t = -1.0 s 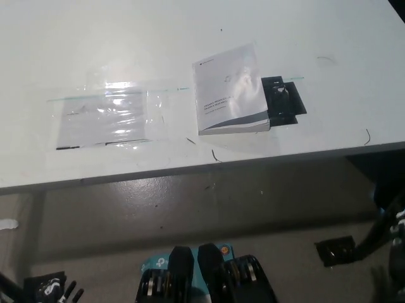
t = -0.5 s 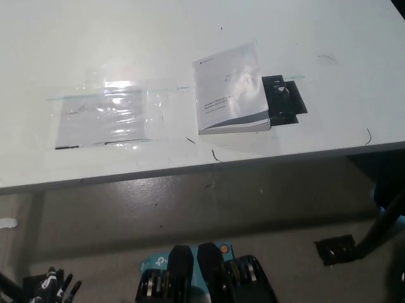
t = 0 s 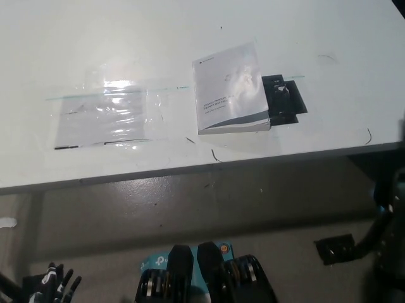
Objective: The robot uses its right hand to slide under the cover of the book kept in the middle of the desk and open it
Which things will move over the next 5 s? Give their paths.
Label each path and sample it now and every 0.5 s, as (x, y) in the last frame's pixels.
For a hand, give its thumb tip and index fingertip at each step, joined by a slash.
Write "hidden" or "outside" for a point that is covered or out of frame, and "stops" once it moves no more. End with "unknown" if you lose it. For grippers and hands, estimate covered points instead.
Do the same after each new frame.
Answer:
white paperback book: (231, 92) (231, 92) (231, 92) (231, 92) (231, 92) (230, 89) (230, 90) (200, 92) (196, 94) (199, 91) (201, 90)
left robot hand: (52, 264)/(61, 266) (56, 259)/(65, 261) (57, 257)/(66, 259) (59, 255)/(68, 257) (61, 254)/(69, 257) (65, 258)/(73, 261) (66, 256)/(74, 258) (68, 244)/(75, 246) (72, 243)/(79, 246) (71, 249)/(78, 253) (72, 258)/(79, 262)
right robot hand: outside (321, 56)/(319, 83) (294, 66)/(290, 86) (279, 85)/(274, 104) (258, 89)/(255, 105) (239, 81)/(242, 100) (187, 68)/(199, 76) (177, 112)/(192, 114) (168, 125)/(186, 119) (176, 124)/(191, 120) (218, 110)/(230, 106)

